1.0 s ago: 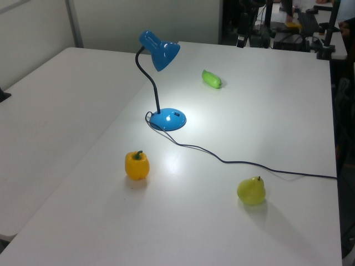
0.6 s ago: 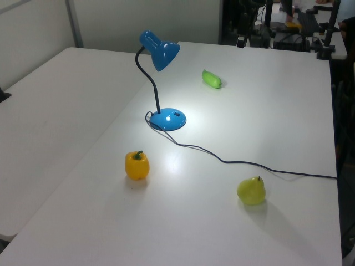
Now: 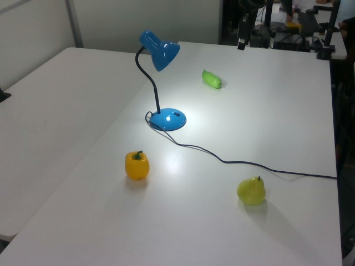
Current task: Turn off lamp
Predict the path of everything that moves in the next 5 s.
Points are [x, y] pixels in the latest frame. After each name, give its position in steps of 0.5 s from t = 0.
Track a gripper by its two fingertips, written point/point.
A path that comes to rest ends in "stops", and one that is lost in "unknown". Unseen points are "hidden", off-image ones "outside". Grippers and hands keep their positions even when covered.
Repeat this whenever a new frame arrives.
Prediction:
gripper: [244, 44]/[241, 49] [241, 51]/[241, 51] [238, 60]/[238, 61] [219, 77]/[219, 78] [201, 90]/[201, 90] [187, 98]/[187, 98] [181, 104]/[181, 105] [178, 108]/[178, 108] [178, 111]/[178, 111] stops

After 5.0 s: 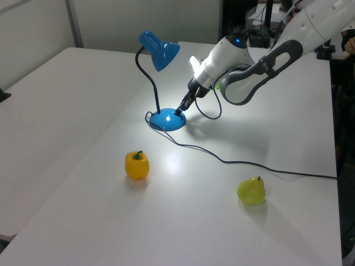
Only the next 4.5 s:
gripper: [178, 113]/[178, 113] [176, 113]/[176, 113] [174, 110]/[174, 110] [175, 113]/[175, 113] [176, 114]/[176, 114] [181, 117]/[181, 117] [210, 117]/[210, 117] [246, 84]/[243, 94] [277, 43]/[273, 54] [264, 30]/[257, 39]

